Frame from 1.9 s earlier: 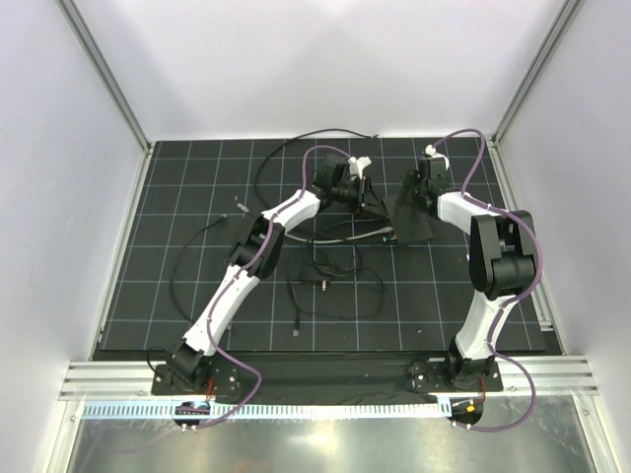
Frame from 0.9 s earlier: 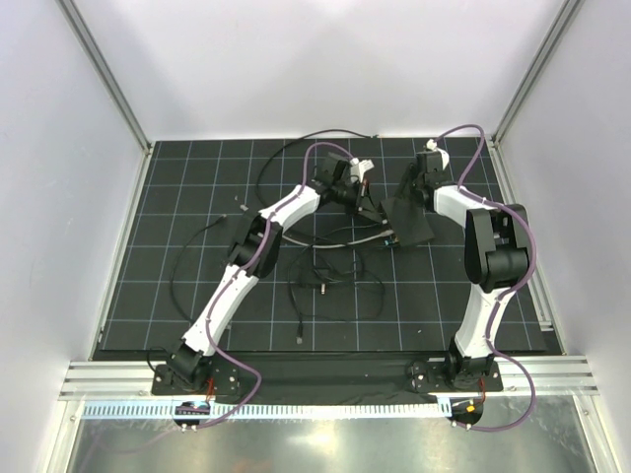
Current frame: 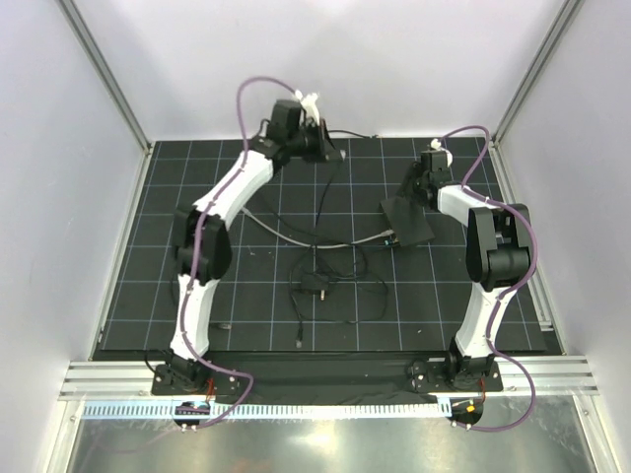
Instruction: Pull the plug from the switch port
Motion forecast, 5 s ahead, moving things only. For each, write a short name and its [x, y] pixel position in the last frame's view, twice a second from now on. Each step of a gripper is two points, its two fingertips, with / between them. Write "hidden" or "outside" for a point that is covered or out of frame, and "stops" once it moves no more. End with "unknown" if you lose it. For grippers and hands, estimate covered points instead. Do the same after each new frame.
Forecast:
black network switch: [407, 220] [407, 220] [407, 220] [408, 219] [408, 219] [407, 219] [406, 220] [406, 220] [413, 238] stops
black ethernet cable: [312, 250] [312, 258] [312, 258] [312, 258] [312, 258] [311, 260] [308, 234] [283, 188] [238, 171] [218, 238] [215, 267]
grey ethernet cable: [314, 243] [314, 243] [314, 243] [314, 243] [314, 243] [314, 243] [314, 242] [324, 206] [313, 254] stops
left gripper: [338, 162]/[341, 156] [294, 102]/[305, 79] [351, 215]/[361, 211] [371, 230]/[381, 226] [371, 230]/[377, 228] [359, 223]/[363, 221] [323, 158]/[327, 158] [261, 113]/[268, 110] [189, 103]/[196, 98] [187, 192]/[193, 189] [161, 201]/[167, 199]

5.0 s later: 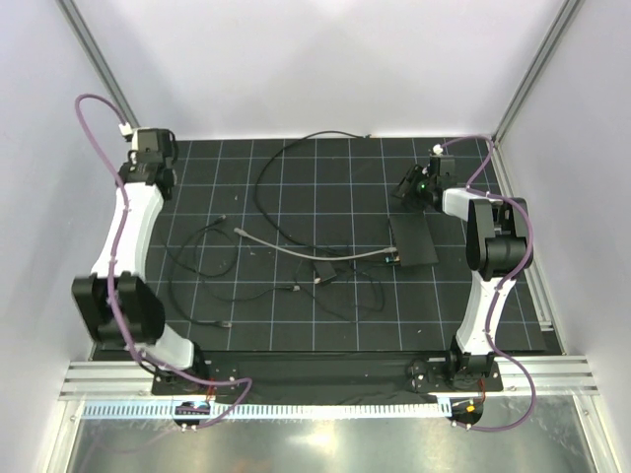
black network switch: [413, 239] [413, 239] [413, 239] [414, 242] [417, 249] [417, 249] [417, 249] [413, 239] [409, 227] stops
left gripper: [161, 201]/[167, 199] [177, 194]/[187, 192] [253, 163]/[270, 158] [341, 209]/[358, 204] [367, 235]/[385, 231] [375, 246]/[394, 242] [380, 249]/[397, 245] [383, 244]/[396, 241] [385, 239]/[395, 237] stops
right gripper: [392, 195]/[407, 208] [392, 195]/[407, 208] [392, 195]/[407, 208] [397, 200]/[413, 214] [414, 220]/[431, 235] [422, 250]/[440, 264] [414, 271]/[433, 286] [415, 255]/[434, 269] [417, 237]/[435, 250] [417, 231]/[434, 243] [413, 224]/[430, 239]

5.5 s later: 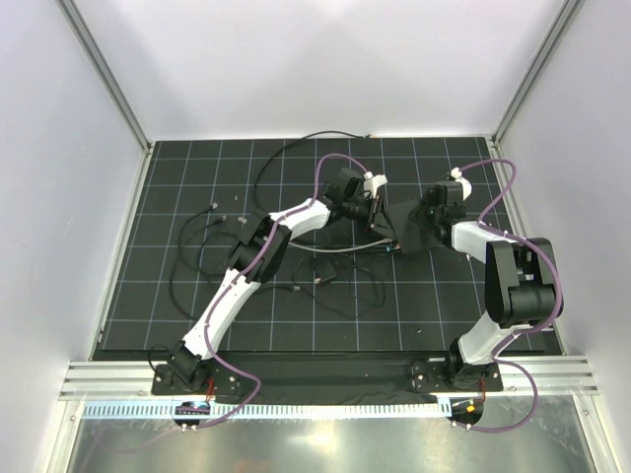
grey ethernet cable: [313, 246] [313, 246] [309, 247] [307, 243] [309, 241] [310, 241] [310, 241] [307, 242] [303, 243] [302, 239] [301, 234]
left gripper: [391, 239]/[396, 237] [391, 239]/[396, 238] [387, 241]/[392, 239] [385, 239]/[389, 237] [385, 238]/[389, 236] [385, 237]/[388, 236] [385, 237]/[388, 236] [379, 237]/[383, 236] [373, 233]/[378, 231] [356, 205]/[367, 202] [331, 199]/[345, 202]
right gripper: [408, 218]/[426, 235] [407, 213]/[425, 230] [406, 210]/[424, 227] [408, 222]/[425, 235] [400, 234]/[417, 240] [388, 245]/[408, 244] [385, 243]/[404, 245] [387, 241]/[405, 244] [392, 242]/[409, 246] [393, 243]/[411, 249] [393, 243]/[412, 251]

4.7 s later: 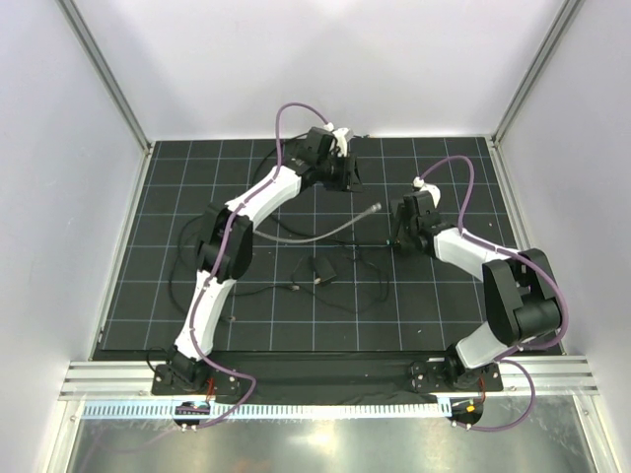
grey ethernet cable: [301, 236] [301, 234] [301, 234] [301, 234] [301, 234] [301, 233] [302, 233] [303, 233] [303, 233] [301, 235] [300, 203]
left gripper: [347, 191]/[362, 188] [323, 209]/[337, 213] [311, 230]/[323, 236] [312, 232]/[321, 236] [314, 233]/[320, 236] [324, 226]/[332, 229] [342, 212]/[354, 216] [351, 214]/[364, 219] [353, 222]/[362, 227] [351, 219]/[356, 222] [337, 172]/[342, 173]

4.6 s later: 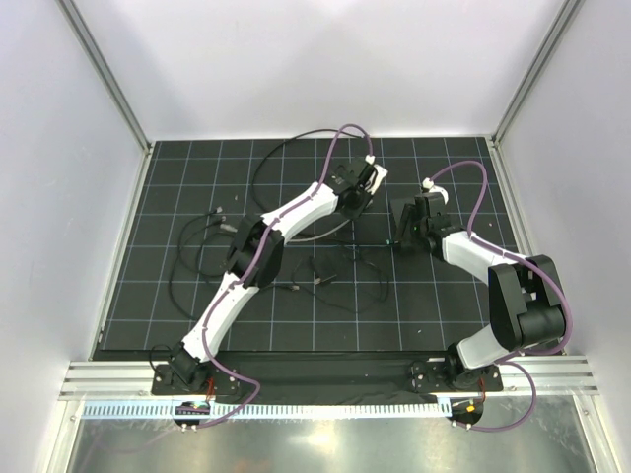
grey ethernet cable: [300, 236] [301, 191] [256, 211] [219, 232] [227, 245] stops
left gripper: [350, 218]/[354, 220] [332, 154]/[337, 155] [284, 165]/[289, 165] [243, 176]/[249, 176] [250, 175]/[265, 174] [322, 179]/[338, 173] [362, 211]/[379, 206] [381, 232]/[395, 228] [389, 237]/[400, 234] [391, 242]/[400, 238] [391, 243]/[399, 239]
right gripper: [395, 241]/[413, 248] [393, 241]/[412, 248] [391, 241]/[410, 248] [389, 240]/[409, 248] [393, 234]/[412, 242] [402, 227]/[421, 237] [407, 228]/[426, 239] [408, 231]/[427, 242] stops

